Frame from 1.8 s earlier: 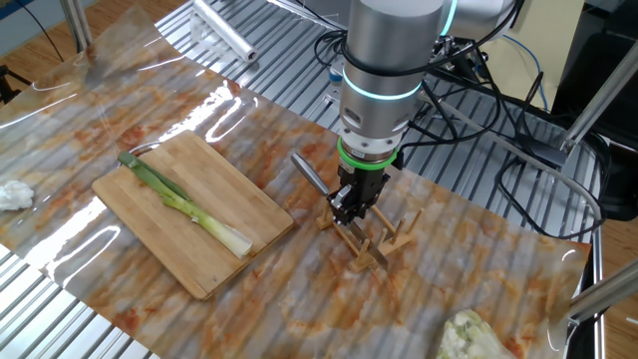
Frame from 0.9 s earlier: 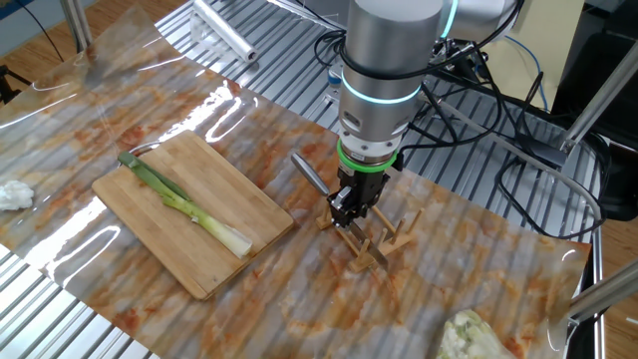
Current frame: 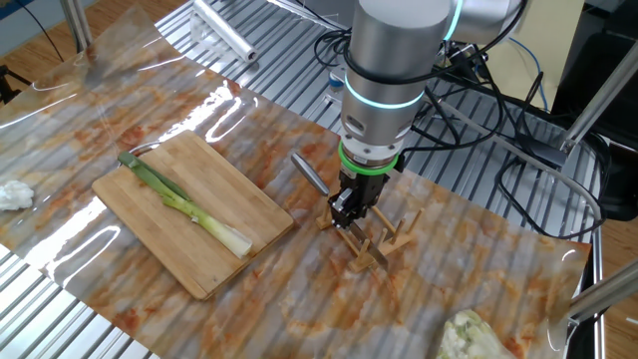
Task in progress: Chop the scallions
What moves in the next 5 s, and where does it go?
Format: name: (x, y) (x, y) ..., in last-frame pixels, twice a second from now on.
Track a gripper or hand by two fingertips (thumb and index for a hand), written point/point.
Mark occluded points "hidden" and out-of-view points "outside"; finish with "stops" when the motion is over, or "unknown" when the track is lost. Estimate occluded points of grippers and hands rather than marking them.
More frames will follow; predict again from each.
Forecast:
gripper: (348, 225)/(362, 213) (348, 224)/(362, 212) (348, 225)/(362, 212) (348, 226)/(362, 213) (348, 232)/(361, 219) (350, 232)/(357, 225) (349, 232)/(356, 226) (349, 233)/(355, 226) (350, 233)/(356, 227) (354, 229)/(354, 228) (358, 221)/(359, 220)

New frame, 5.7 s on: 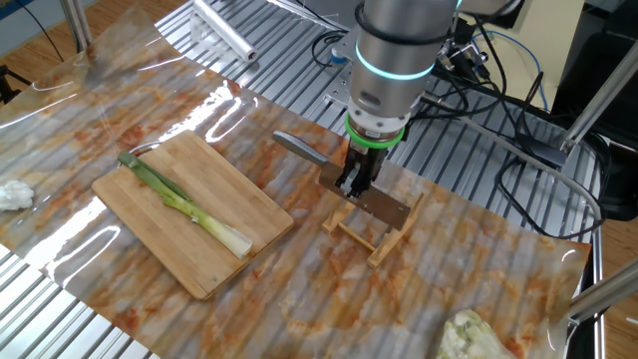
steel cleaver knife: (348, 184) (346, 187) (343, 187) (342, 188) (341, 188) (340, 188) (337, 188) (333, 187) (326, 187) (303, 188) (276, 196)
gripper: (355, 194)/(356, 194) (354, 198)/(354, 198) (352, 199)/(353, 199) (352, 199)/(352, 199) (351, 201)/(351, 201) (350, 200)/(350, 199) (347, 198)/(348, 198) (344, 199)/(344, 198) (338, 195)/(338, 194) (321, 190)/(321, 190) (294, 194)/(293, 194)

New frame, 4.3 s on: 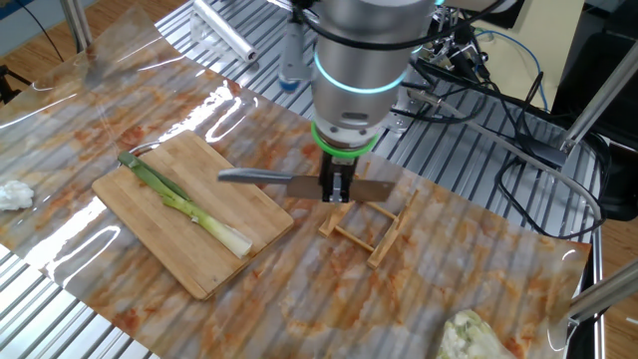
steel cleaver knife: (313, 184) (287, 193) (261, 201) (239, 210) (225, 230) (221, 237) (219, 239) (216, 243) (217, 246) stops
gripper: (330, 191)/(330, 191) (306, 193)/(306, 192) (278, 198)/(278, 198) (255, 209)/(254, 209) (246, 228)/(245, 228) (243, 228)/(243, 228) (240, 235)/(240, 235) (240, 236)/(240, 235) (240, 245)/(239, 244) stops

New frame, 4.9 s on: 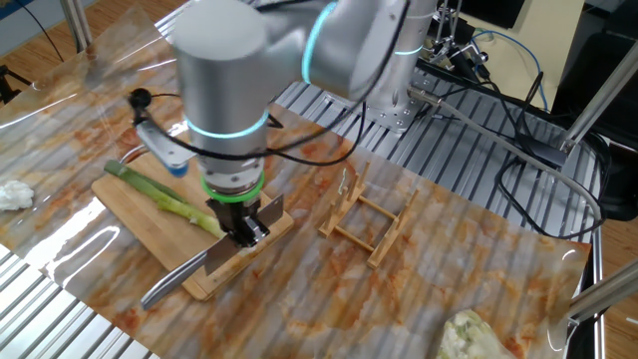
steel cleaver knife: (217, 251) (216, 246) (215, 240) (215, 240) (212, 241) (205, 245) (195, 250) (186, 254) (176, 259) (167, 263) (157, 268)
gripper: (240, 245)/(240, 245) (241, 237)/(241, 237) (240, 235)/(239, 235) (240, 233)/(239, 233) (237, 233)/(237, 232) (240, 246)/(240, 245) (242, 248)/(242, 248) (234, 251)/(234, 250) (218, 255)/(218, 255) (196, 259)/(195, 259) (179, 261)/(178, 260)

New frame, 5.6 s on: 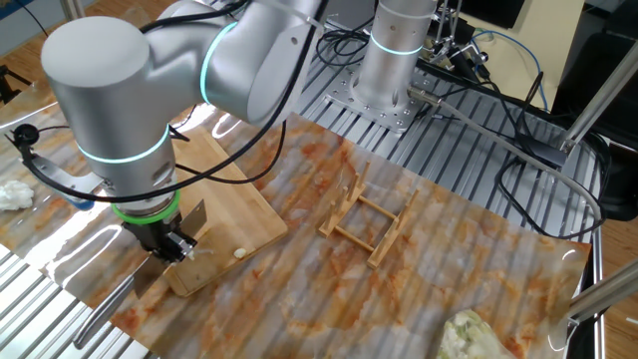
steel cleaver knife: (146, 273) (174, 258) (219, 227) (222, 224) (225, 221) (223, 220) (223, 218) (226, 218) (229, 217) stops
green and white scallion: hidden hidden (145, 190) (145, 190) (145, 190) (143, 195) (144, 198) (152, 197) (160, 196) stops
human hand: outside outside outside outside (141, 313)/(167, 291) (144, 287)/(169, 269) (149, 269)/(174, 254) (165, 256)/(189, 242) (182, 244)/(204, 231) outside outside
gripper: (170, 261)/(170, 261) (196, 250)/(196, 250) (242, 225)/(242, 225) (253, 214)/(252, 214) (248, 215)/(248, 215) (246, 212)/(246, 211) (248, 207)/(248, 207) (250, 207)/(249, 207) (253, 208)/(252, 208) (255, 207)/(255, 207) (257, 212)/(256, 211)

